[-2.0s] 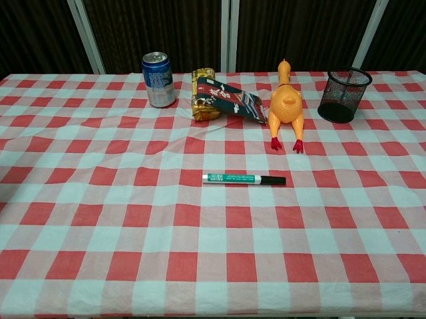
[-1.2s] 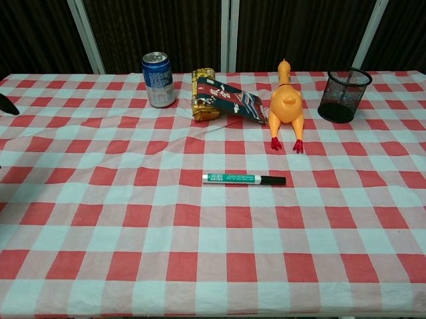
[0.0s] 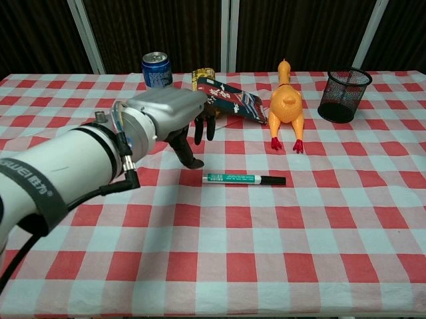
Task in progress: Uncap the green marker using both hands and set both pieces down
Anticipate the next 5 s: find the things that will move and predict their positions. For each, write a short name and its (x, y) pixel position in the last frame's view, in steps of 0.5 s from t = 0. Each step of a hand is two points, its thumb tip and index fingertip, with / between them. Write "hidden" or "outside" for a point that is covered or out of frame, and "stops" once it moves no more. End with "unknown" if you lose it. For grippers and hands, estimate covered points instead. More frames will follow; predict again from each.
green marker body: (237, 179) (237, 179) (237, 179) (237, 179) (236, 178) (239, 172) (252, 147) (268, 136) (273, 134) (272, 136) (269, 137)
black marker cap: (273, 181) (273, 181) (273, 181) (273, 180) (272, 177) (274, 168) (290, 142) (307, 131) (314, 130) (312, 132) (310, 132)
left robot hand: (202, 163)/(210, 139) (213, 181)/(222, 159) (212, 186)/(220, 166) (214, 186)/(221, 168) (214, 187)/(219, 172) (219, 181)/(222, 167) (232, 159)/(234, 144) (246, 146)/(248, 132) (251, 145)/(253, 130) (250, 146)/(252, 132) (248, 148)/(250, 133)
right robot hand: outside outside outside outside outside outside (425, 113)/(423, 76) (381, 129)/(368, 98) (335, 132)/(321, 105) (317, 143)/(306, 119) (312, 145)/(305, 124)

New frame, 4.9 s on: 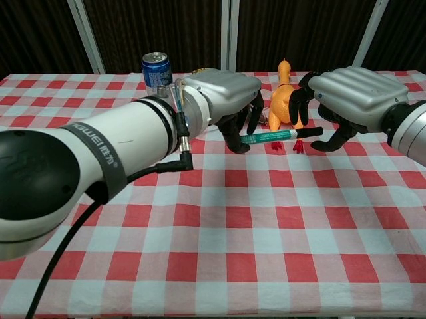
green marker body: (269, 137) (271, 137) (269, 138) (267, 140) (265, 144) (265, 143) (253, 141) (232, 147) (216, 157) (217, 163) (220, 170)
black marker cap: (310, 132) (311, 132) (310, 133) (308, 136) (305, 139) (305, 138) (316, 138) (333, 151) (343, 164) (339, 165) (339, 165)
left robot hand: (248, 148)/(250, 133) (249, 148)/(250, 133) (246, 149)/(247, 134) (243, 150)/(244, 136) (241, 155)/(242, 140) (242, 155)/(243, 140) (229, 153)/(231, 138) (208, 159)/(210, 145) (192, 168)/(196, 154) (192, 173)/(196, 159) (188, 164)/(202, 141)
right robot hand: (312, 145)/(305, 124) (310, 144)/(306, 126) (309, 143)/(306, 128) (311, 147)/(308, 130) (308, 147)/(305, 130) (305, 146)/(308, 132) (315, 146)/(319, 134) (331, 157)/(334, 146) (351, 166)/(345, 144) (396, 140)/(387, 101) (417, 134)/(411, 90)

